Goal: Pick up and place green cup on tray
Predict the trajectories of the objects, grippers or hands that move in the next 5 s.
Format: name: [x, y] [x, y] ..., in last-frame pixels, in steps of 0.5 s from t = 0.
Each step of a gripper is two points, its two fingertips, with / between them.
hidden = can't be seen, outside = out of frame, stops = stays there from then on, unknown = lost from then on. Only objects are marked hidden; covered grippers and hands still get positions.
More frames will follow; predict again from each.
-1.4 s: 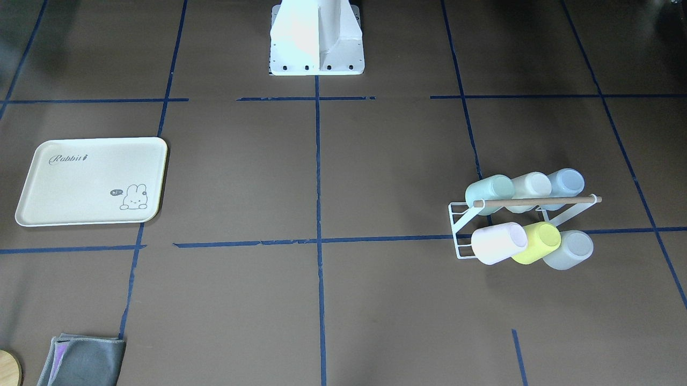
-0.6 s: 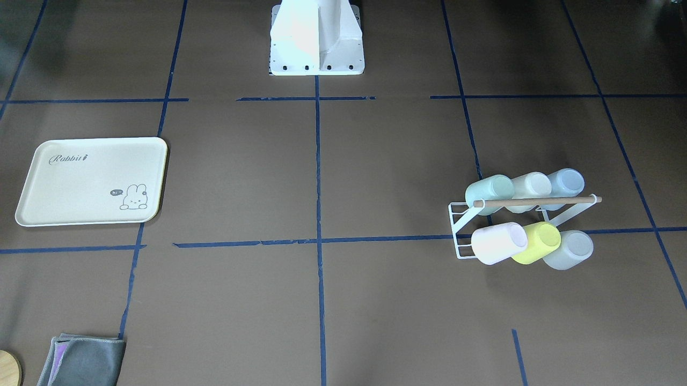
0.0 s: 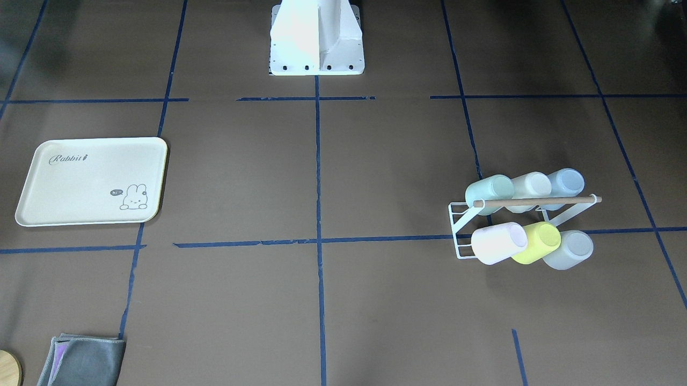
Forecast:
robot's right gripper: outside outside outside outside outside [35, 180]/outside [43, 179]/[6, 178] [42, 179]/[6, 178] [41, 180]/[12, 179] [41, 180]/[19, 180] [35, 179]/[33, 179]

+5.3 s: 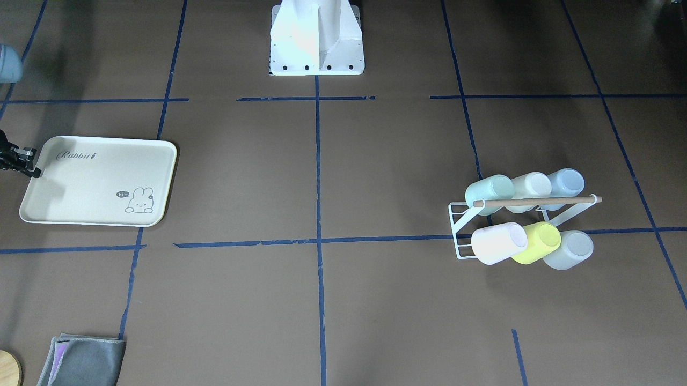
white rabbit tray: [99, 181] [120, 177] [141, 172] [195, 167] [283, 161] [304, 163] [309, 167] [313, 172] stops
robot's left gripper: outside outside outside outside outside outside outside outside outside outside/[654, 109] [669, 113]/[606, 102]
robot's right gripper: [37, 175]/[35, 175] [21, 155]/[19, 155] [35, 151]/[34, 151] [145, 161]/[144, 161] [223, 152]/[222, 153] [249, 155]/[248, 155] [251, 156]/[249, 156] [260, 156]/[232, 160] [232, 164]/[197, 166] [171, 163]/[127, 163] [119, 165]/[71, 166]

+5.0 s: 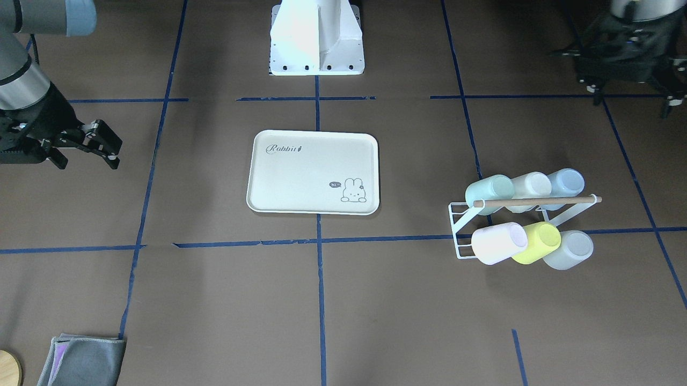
robot's left gripper: [664, 114]/[602, 103] [598, 123]/[562, 110] [537, 136]/[531, 119] [497, 156]/[513, 132] [474, 167]/[496, 142] [467, 180]/[492, 154] [468, 187]/[493, 161] [472, 202]/[497, 177] [481, 208]/[504, 183] [485, 213]/[507, 188] [488, 215]/[506, 195]
robot's right gripper: [116, 165]/[68, 166] [73, 160]/[25, 163] [60, 161]/[11, 164] [57, 163]/[8, 166] stops

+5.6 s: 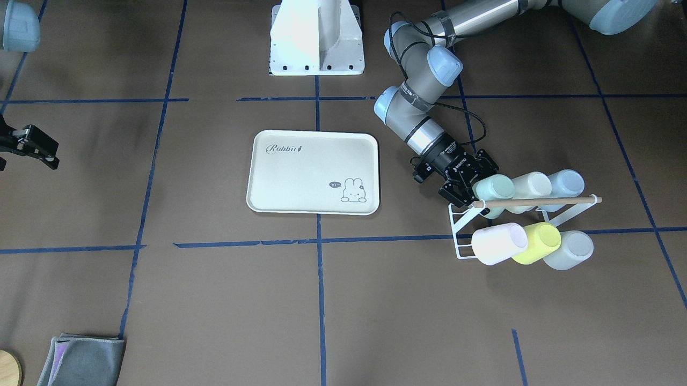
mint green cup: [492, 193] [493, 188] [497, 180] [506, 169] [515, 157] [517, 144] [492, 123] [432, 116] [380, 119] [334, 126] [329, 136]
robot's left gripper: [489, 213]/[505, 196] [491, 210]/[507, 192] [494, 201]/[511, 183] [499, 197]/[517, 178] [512, 190]/[529, 172] [517, 163]/[532, 148] [491, 140]/[491, 132] [434, 129]/[424, 123] [375, 135]/[359, 128] [339, 142]/[318, 132] [328, 149]/[305, 135]

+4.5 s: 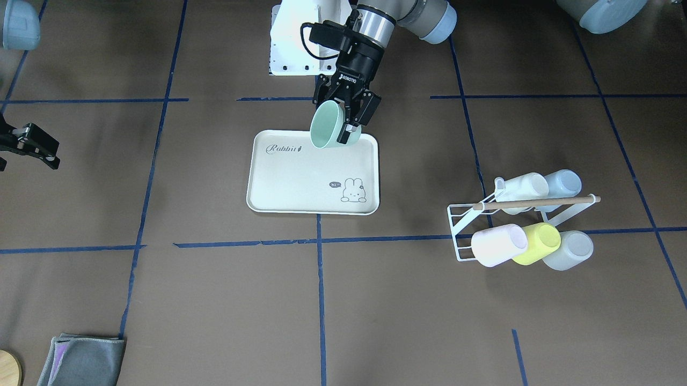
mint green cup: [334, 125] [329, 135] [325, 145] [321, 155] [318, 163] [316, 165] stops
robot's left gripper: [339, 142]/[318, 132] [328, 148]/[306, 135] [329, 163]/[307, 148] [328, 175]/[307, 160] [320, 181]/[300, 166] [316, 181]/[295, 166] [318, 183]/[297, 168] [319, 184]/[297, 167] stops

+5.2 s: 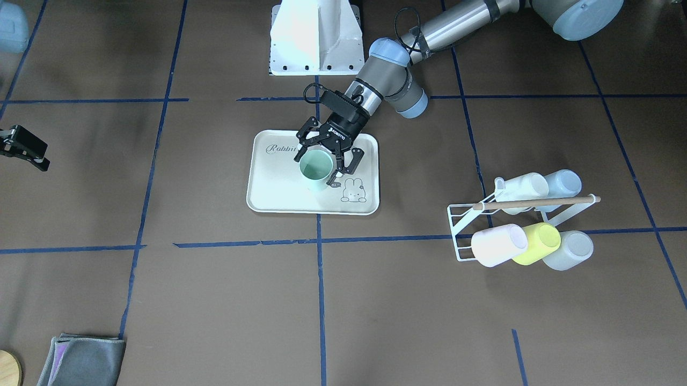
robot's left gripper: [325, 184]/[295, 162] [318, 176]/[287, 154] [312, 159]/[277, 135] [352, 173]/[311, 145] [503, 203]/[450, 173] outside/[648, 180] outside outside outside outside outside
robot's right gripper: [46, 167]/outside [45, 167]/outside [42, 167]/outside [38, 168]/outside [25, 167]/outside [14, 169]/outside outside outside outside outside outside

